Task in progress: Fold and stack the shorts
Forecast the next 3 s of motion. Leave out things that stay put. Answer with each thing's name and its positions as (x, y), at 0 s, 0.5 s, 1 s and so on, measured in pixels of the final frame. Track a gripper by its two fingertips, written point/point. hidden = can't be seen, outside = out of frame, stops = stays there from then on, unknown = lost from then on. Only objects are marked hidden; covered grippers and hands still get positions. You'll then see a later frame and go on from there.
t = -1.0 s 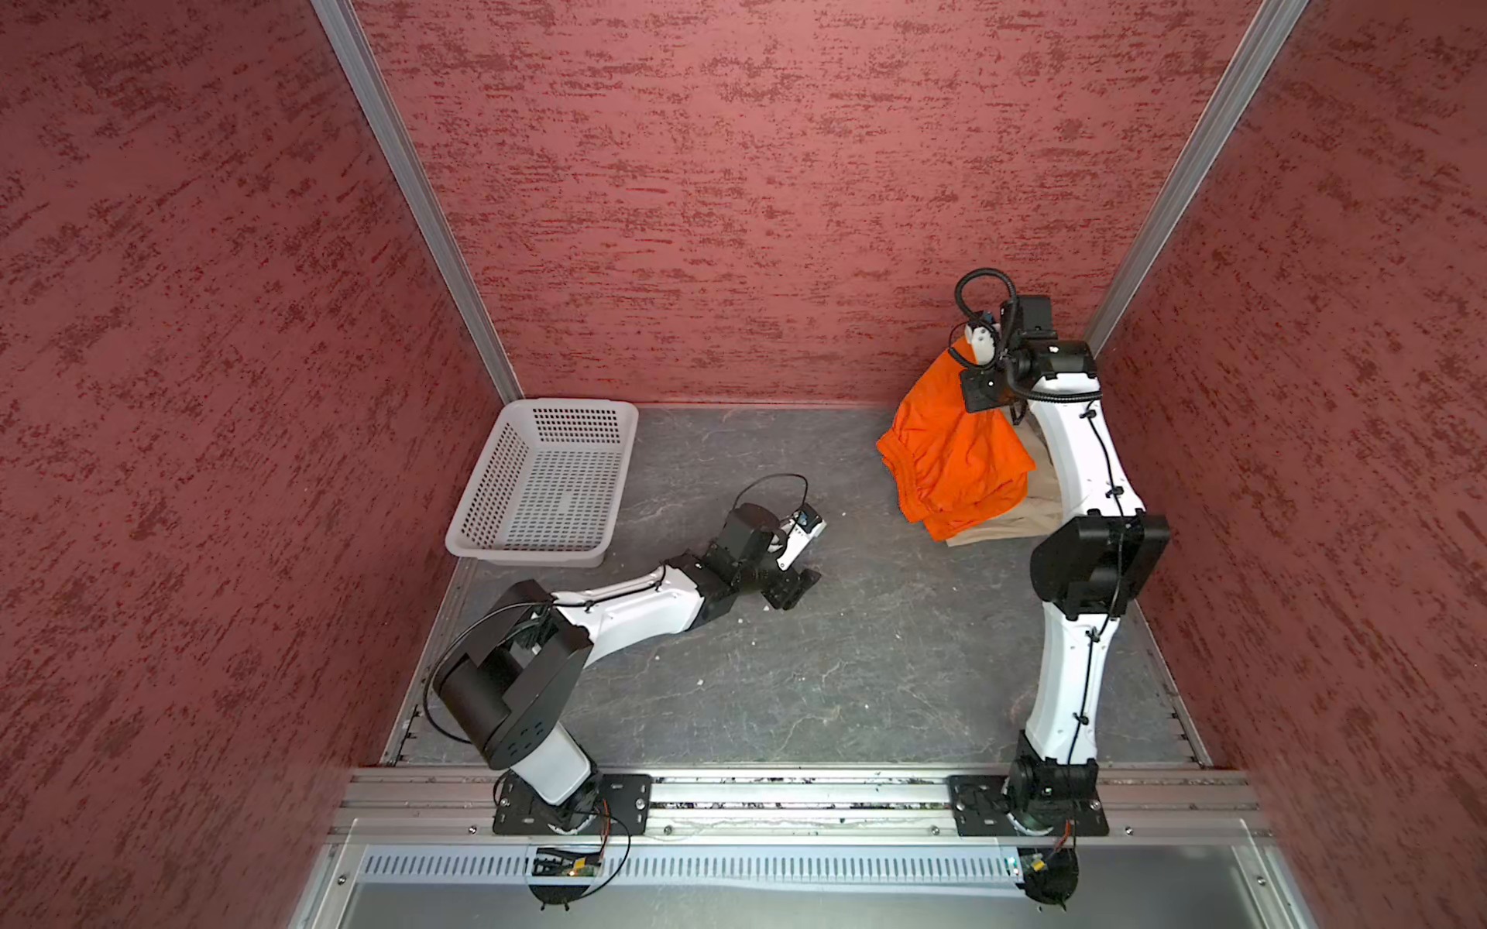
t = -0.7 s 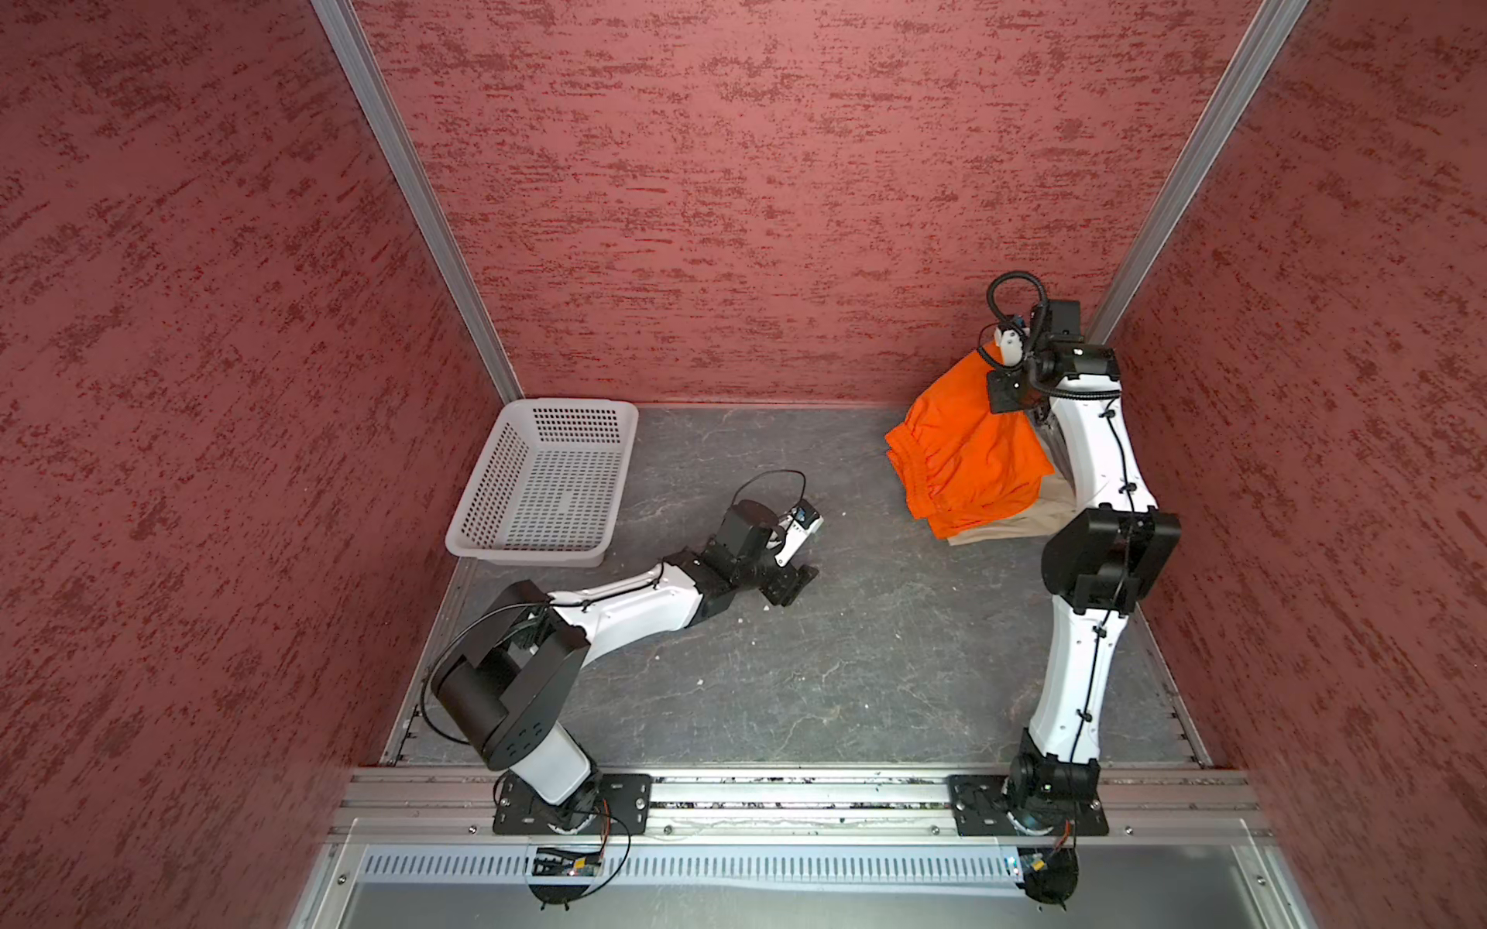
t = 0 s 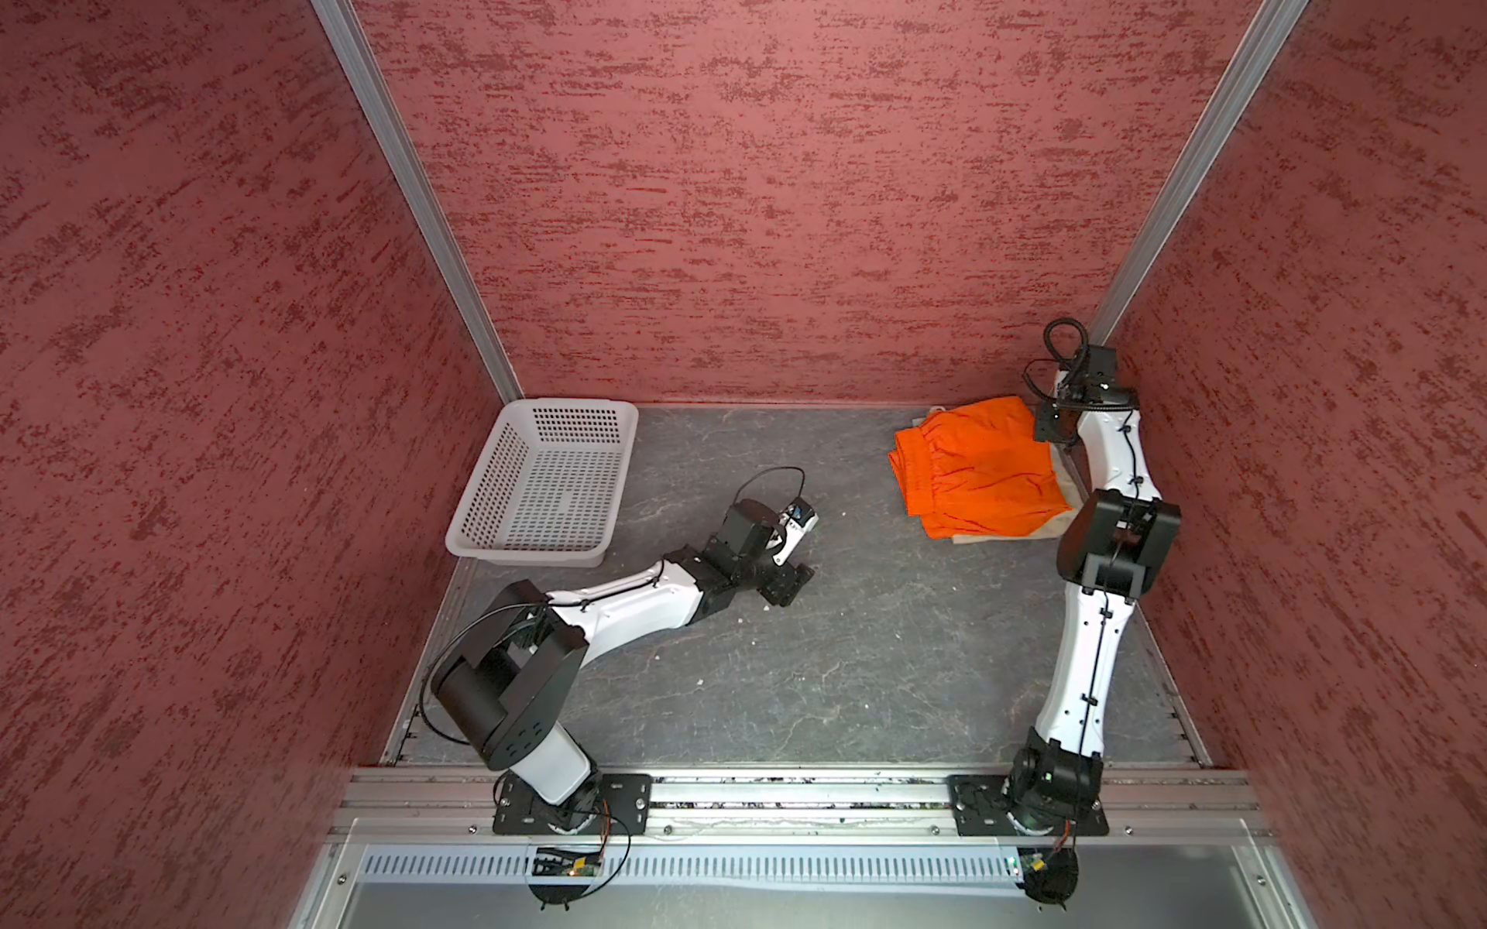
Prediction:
white plastic basket: (546, 481) (546, 481) (546, 481) (546, 481) (547, 469) (548, 455) (548, 446)
robot's left gripper: (783, 548)/(811, 574) (778, 540)/(811, 564) (716, 519)/(760, 532) (570, 546)/(635, 538) (551, 568)/(609, 555) (577, 525)/(632, 520) (572, 520)/(626, 513)
robot's right gripper: (1046, 430)/(1074, 433) (1049, 419)/(1073, 426) (1006, 500)/(1026, 509) (997, 480)/(1045, 499) (965, 513)/(1015, 521) stops

